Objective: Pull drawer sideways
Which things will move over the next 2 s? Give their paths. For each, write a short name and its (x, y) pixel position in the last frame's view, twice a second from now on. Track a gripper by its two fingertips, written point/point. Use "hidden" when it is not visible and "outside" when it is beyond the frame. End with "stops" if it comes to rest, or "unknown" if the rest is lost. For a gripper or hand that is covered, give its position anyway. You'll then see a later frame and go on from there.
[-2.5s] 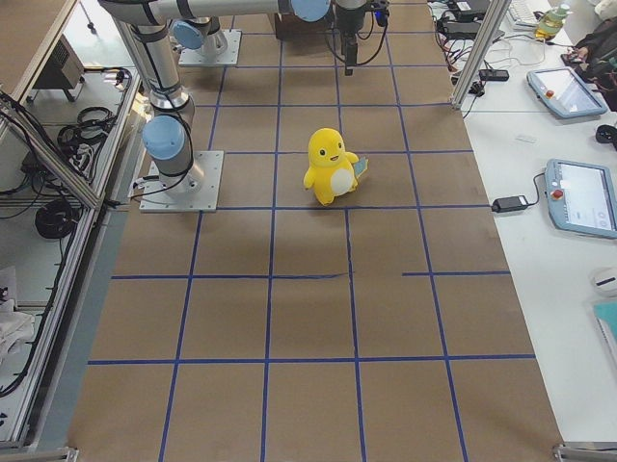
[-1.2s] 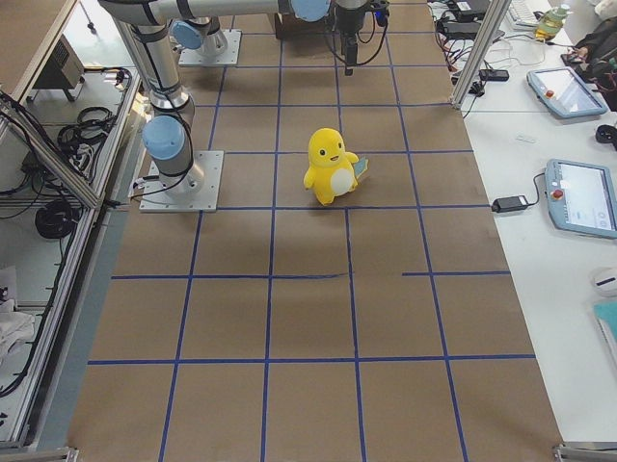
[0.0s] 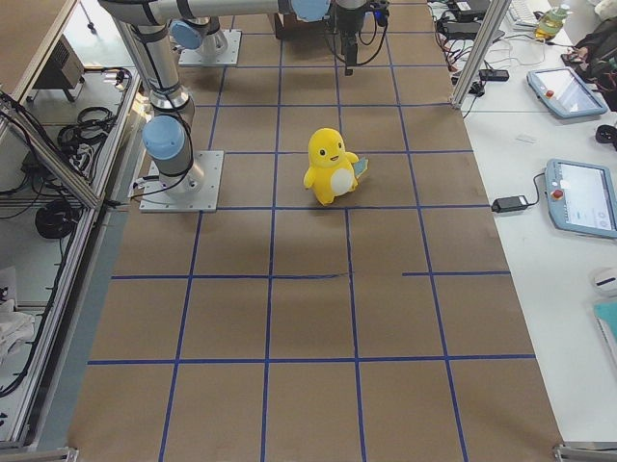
robot's left gripper: (326, 15)/(326, 19) (327, 11)/(327, 20) outside/(332, 21) outside/(342, 8) outside

